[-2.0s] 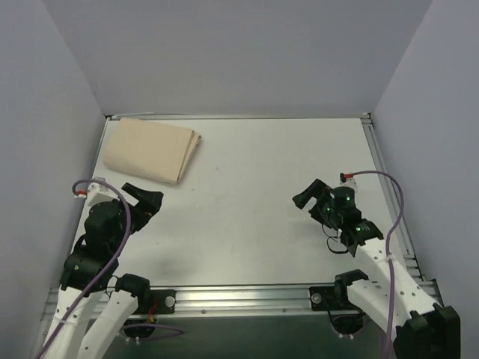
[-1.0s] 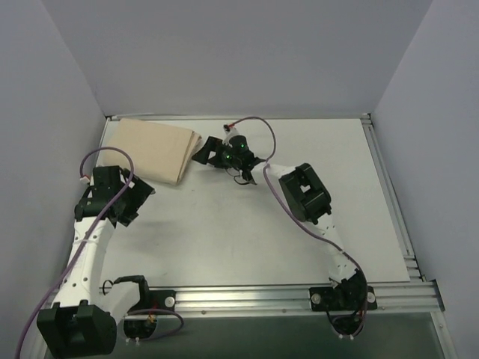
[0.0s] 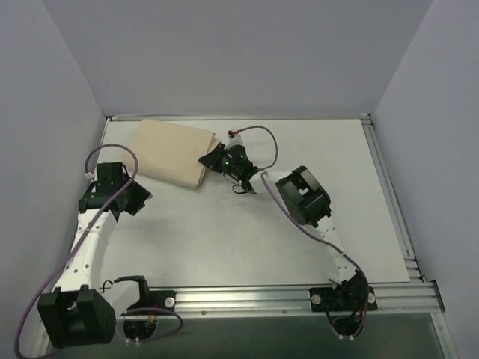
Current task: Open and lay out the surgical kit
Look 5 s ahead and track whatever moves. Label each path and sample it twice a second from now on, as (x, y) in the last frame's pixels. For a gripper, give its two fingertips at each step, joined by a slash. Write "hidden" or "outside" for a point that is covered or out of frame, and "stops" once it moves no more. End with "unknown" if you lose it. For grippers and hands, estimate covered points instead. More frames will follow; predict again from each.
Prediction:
beige cloth wrap: (170, 153) (217, 168) (221, 176) (235, 174) (244, 177) (244, 176) (244, 175) (244, 174) (237, 177) (208, 182) (208, 182)
robot's left gripper: (144, 203)/(151, 194) (172, 202)/(172, 202) (185, 179)/(185, 179) (209, 165)/(209, 165) (189, 175)/(201, 170) (225, 193)/(241, 194) (241, 181)/(263, 188) (248, 180)/(260, 182) (192, 168)/(193, 168) (139, 206)/(156, 188) (148, 210)/(164, 193)
robot's right gripper: (201, 159)/(202, 160) (238, 188)/(239, 189) (232, 212)/(250, 213) (274, 164)/(290, 170) (262, 178)/(274, 181) (265, 184)/(265, 184) (258, 174)/(258, 174) (256, 170)/(257, 170) (256, 156)/(270, 162) (209, 185)/(227, 181) (201, 197)/(215, 193)

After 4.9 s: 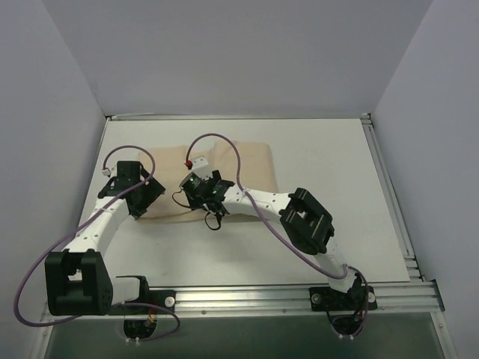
beige cloth wrap: (208, 182) (208, 181) (208, 181) (211, 181) (242, 182) (242, 182) (242, 182) (242, 182) (258, 181) (267, 181) (268, 181)
robot's left gripper: (146, 209)/(162, 192) (153, 210)/(168, 194) (155, 210)/(170, 195) (167, 199)/(182, 188) (179, 185)/(199, 175) (181, 183)/(201, 176) (176, 188)/(197, 182) (172, 189)/(192, 184) (171, 188)/(191, 184) (177, 179)/(199, 174) (185, 183)/(191, 182)
robot's right gripper: (198, 199)/(214, 193) (214, 190)/(222, 188) (220, 187)/(220, 187) (259, 164)/(259, 164) (318, 169)/(341, 174) (286, 166)/(300, 167) (281, 175)/(294, 175) (294, 172)/(294, 172) (371, 161)/(372, 161) (331, 144)/(354, 150) (316, 141)/(339, 149)

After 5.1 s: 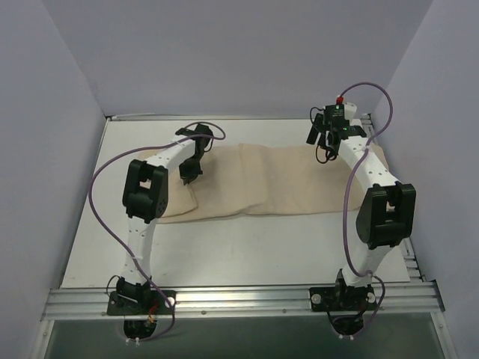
beige cloth wrap: (268, 181) (256, 182) (240, 182) (239, 182) (239, 180) stops
robot's left gripper: (185, 183)/(185, 183) (113, 170)/(115, 170) (111, 165)/(127, 162) (160, 188)/(160, 188) (157, 182)/(157, 182) (157, 180)/(162, 178) (170, 182)/(175, 180) (170, 181)/(175, 179) (170, 182)/(175, 180) (170, 183)/(175, 181) (169, 178)/(175, 176)
robot's right gripper: (315, 141)/(339, 149) (304, 140)/(326, 147) (311, 142)/(331, 149) (352, 166)/(352, 166) (344, 181)/(344, 181) (339, 139)/(351, 146) (338, 146)/(346, 150) (338, 143)/(345, 148) (338, 141)/(343, 144) (341, 143)/(341, 143) (346, 136)/(346, 136)

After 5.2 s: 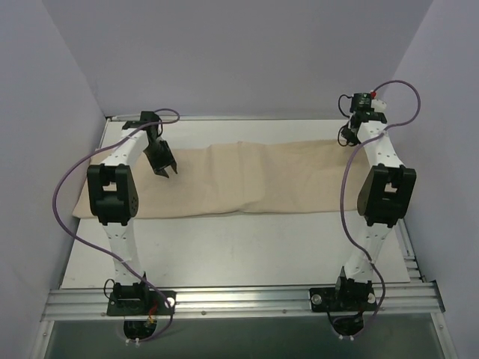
robot's left gripper: (169, 176)/(177, 172) (174, 175)/(183, 168) (174, 169)/(188, 157) (185, 150)/(195, 139) (182, 162)/(193, 150) (186, 152)/(187, 150) (174, 175)/(174, 175) (157, 225)/(163, 221) (172, 171)/(188, 161) (186, 165)/(201, 155) (192, 159)/(192, 159)
robot's right gripper: (349, 139)/(349, 139) (352, 208)/(352, 208) (346, 202)/(346, 202) (349, 200)/(349, 200) (351, 197)/(351, 197) (352, 196)/(352, 196) (359, 200)/(359, 200) (361, 226)/(361, 226) (360, 223)/(360, 223) (359, 218)/(359, 218) (361, 213)/(361, 213)

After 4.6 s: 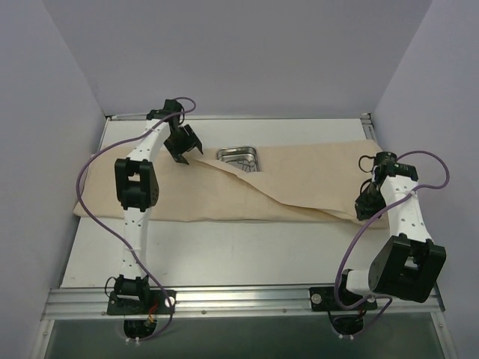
beige cloth wrap: (238, 185) (238, 184) (234, 192) (230, 200) (228, 203) (228, 203) (228, 203) (230, 188) (231, 172) (231, 168) (231, 168)
steel tray of surgical instruments: (240, 175) (240, 175) (240, 175) (240, 175) (240, 175) (240, 175) (240, 175) (242, 164) (242, 149) (242, 142) (242, 142)
robot's left gripper: (188, 163)/(202, 153) (191, 160)/(191, 160) (173, 209)/(173, 209) (163, 261)/(172, 254) (166, 191)/(168, 190) (167, 185)/(167, 185) (160, 185)/(160, 185) (170, 169)/(170, 169) (171, 150)/(171, 150) (164, 145)/(164, 145) (162, 149)/(165, 145)
robot's right gripper: (359, 218)/(359, 218) (362, 211)/(362, 211) (363, 210)/(363, 210) (358, 221)/(358, 221) (346, 204)/(359, 215) (326, 167)/(326, 167) (322, 165)/(322, 165) (322, 154)/(322, 154) (323, 144)/(323, 144) (326, 137)/(326, 137) (329, 139)/(333, 143)

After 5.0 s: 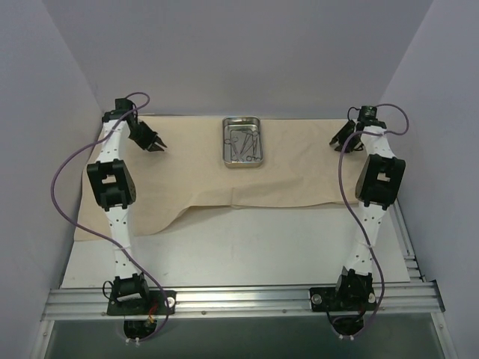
beige cloth wrap: (231, 168) (231, 168) (239, 178) (242, 185) (242, 187) (242, 194) (242, 198) (242, 200) (241, 202) stops
steel tray of surgical instruments: (242, 142) (242, 142) (242, 142) (242, 143) (242, 144) (241, 148) (241, 150) (240, 151) (240, 153) stops
robot's left gripper: (164, 149)/(167, 146) (178, 173)/(180, 171) (173, 187)/(176, 186) (168, 213)/(168, 213) (158, 202)/(161, 201) (157, 229)/(158, 229) (142, 197)/(145, 195) (149, 208)/(151, 207) (146, 209)/(147, 208) (145, 210)/(147, 209) (138, 194)/(145, 188)
robot's right gripper: (331, 143)/(335, 147) (348, 173)/(350, 175) (382, 204)/(385, 206) (318, 175)/(321, 177) (298, 181)/(301, 182) (312, 200)/(314, 201) (317, 191)/(318, 191) (325, 215)/(325, 215) (330, 226)/(330, 226) (330, 230)/(330, 230) (309, 158)/(323, 165)

